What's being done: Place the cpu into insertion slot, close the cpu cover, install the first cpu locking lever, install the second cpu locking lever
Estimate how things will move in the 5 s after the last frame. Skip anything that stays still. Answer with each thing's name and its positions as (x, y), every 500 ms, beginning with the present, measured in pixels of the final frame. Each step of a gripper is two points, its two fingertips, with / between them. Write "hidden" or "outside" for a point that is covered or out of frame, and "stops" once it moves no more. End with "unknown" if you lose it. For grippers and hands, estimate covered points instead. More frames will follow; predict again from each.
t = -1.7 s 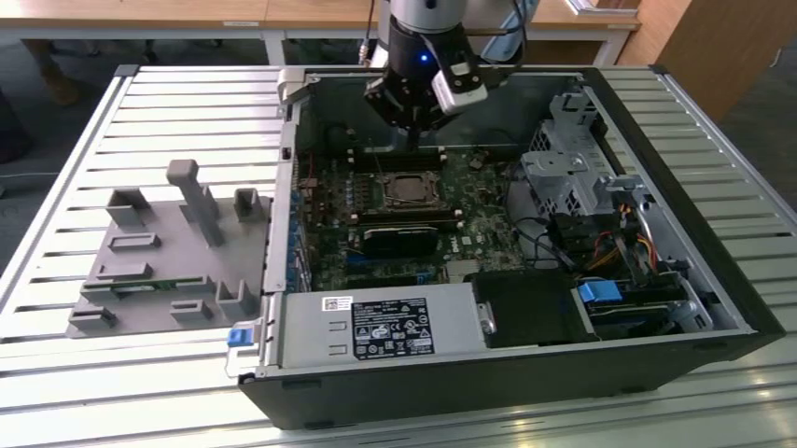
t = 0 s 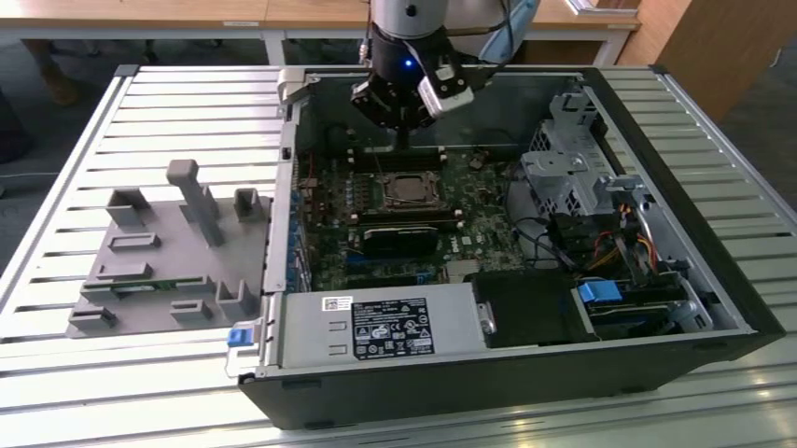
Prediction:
gripper: (401, 150)/(401, 150) (397, 151)/(397, 151) (393, 151)/(393, 151) (389, 152)/(389, 152) (386, 153)/(385, 153) (384, 154)/(383, 154) (382, 153)/(381, 153) stops

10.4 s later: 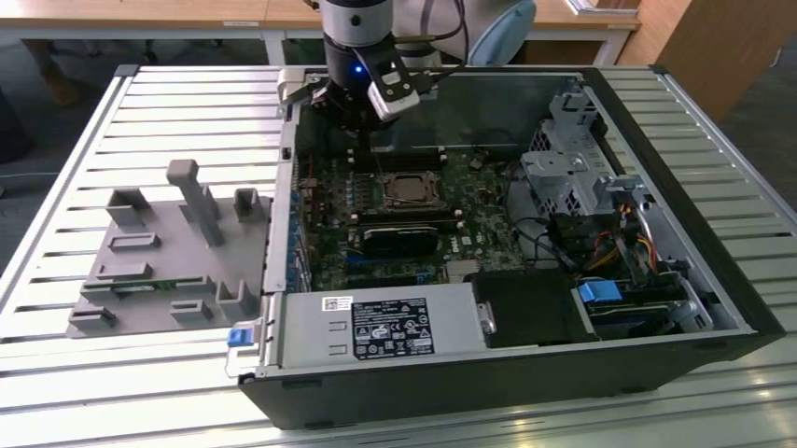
metal cpu locking lever: (379, 163) (382, 161) (391, 162) (394, 164) (394, 164) (395, 164) (396, 165) (397, 166) stops
gripper: (364, 152)/(364, 152) (373, 151)/(373, 151) (386, 152)/(386, 152) (399, 154)/(398, 154) (399, 152)/(398, 152) (400, 153)/(400, 153) (403, 154)/(403, 154) (406, 156)/(405, 156) (410, 158)/(409, 158) stops

